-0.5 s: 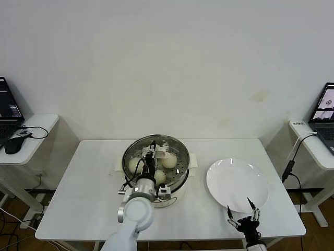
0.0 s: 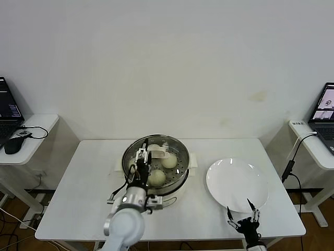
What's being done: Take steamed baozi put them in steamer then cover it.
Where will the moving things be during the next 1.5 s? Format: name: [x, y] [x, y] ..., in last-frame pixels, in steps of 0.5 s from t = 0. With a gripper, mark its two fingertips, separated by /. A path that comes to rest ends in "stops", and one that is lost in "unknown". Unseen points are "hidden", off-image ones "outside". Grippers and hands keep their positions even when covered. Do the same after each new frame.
robot's left gripper: [148, 139]/[151, 151] [121, 158]/[140, 171] [85, 198]/[111, 200] [75, 218]/[100, 215]
robot's right gripper: [248, 200]/[229, 207] [247, 200]/[228, 207] [243, 203]/[223, 210] [240, 206]/[220, 213]

